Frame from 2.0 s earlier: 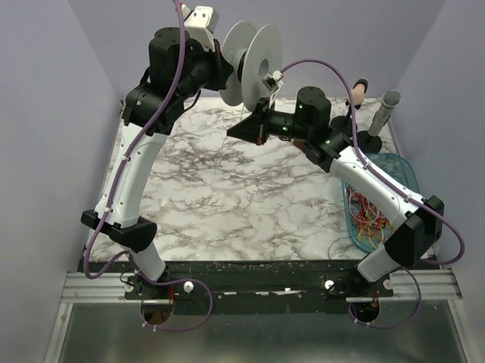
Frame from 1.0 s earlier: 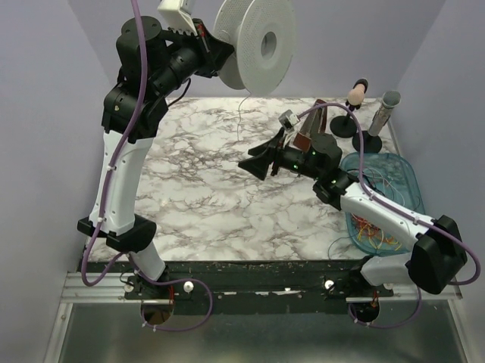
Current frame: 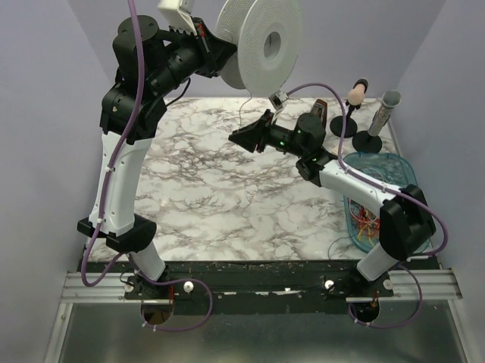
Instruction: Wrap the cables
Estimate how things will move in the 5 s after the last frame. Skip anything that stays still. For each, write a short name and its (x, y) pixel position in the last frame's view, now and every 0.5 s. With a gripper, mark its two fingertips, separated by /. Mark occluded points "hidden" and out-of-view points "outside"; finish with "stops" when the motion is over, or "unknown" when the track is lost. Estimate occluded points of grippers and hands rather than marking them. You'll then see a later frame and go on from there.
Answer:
white perforated cable spool: (258, 45) (264, 79) (259, 149) (256, 175) (256, 186) (252, 184) (249, 181) (244, 178) (237, 176) (224, 179) (223, 176)
robot's left gripper: (234, 45)/(234, 45) (240, 68)/(240, 68) (242, 143)/(242, 143) (241, 165)/(241, 165) (245, 176)/(245, 176) (241, 172)/(241, 172) (236, 172)/(238, 172) (233, 167)/(239, 168) (235, 148)/(242, 149) (233, 139)/(241, 139) (207, 144)/(216, 149)
robot's right gripper: (230, 136)/(233, 132) (272, 134)/(272, 134) (288, 145)/(288, 145) (290, 154)/(290, 154) (265, 166)/(265, 166) (256, 160)/(256, 160) (253, 160)/(253, 160) (253, 159)/(253, 159) (250, 163)/(250, 163) (248, 167)/(248, 167) (243, 160)/(243, 160)

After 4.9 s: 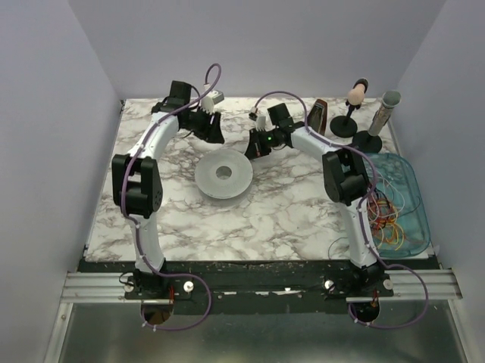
white perforated cable spool: (224, 176) (223, 175) (223, 175) (223, 175) (223, 175) (223, 175) (223, 175) (223, 175) (225, 175) (232, 178) (235, 182)
robot's left gripper: (215, 137)/(223, 142) (199, 159)/(208, 163) (197, 154)/(207, 158) (191, 141)/(202, 146) (190, 152)/(200, 155) (193, 163)/(202, 165) (194, 162)/(203, 165) (194, 162)/(203, 165) (195, 163)/(202, 165) (204, 164)/(210, 168) (214, 163)/(220, 166)
robot's right gripper: (243, 159)/(243, 159) (237, 154)/(242, 154) (235, 135)/(244, 135) (244, 121)/(262, 117) (263, 177)/(274, 175) (262, 177)/(266, 176) (262, 182)/(268, 179) (256, 182)/(266, 177) (262, 185)/(262, 185) (251, 153)/(251, 153) (244, 158)/(244, 158)

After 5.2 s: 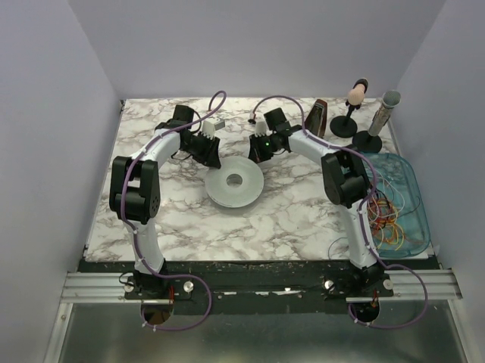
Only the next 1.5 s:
robot's left gripper: (214, 163)/(220, 166) (214, 161)/(220, 165) (202, 138)/(217, 145) (158, 147)/(182, 147)
robot's right gripper: (246, 165)/(247, 164) (246, 158)/(255, 156) (253, 140)/(271, 134) (298, 152)/(321, 147)

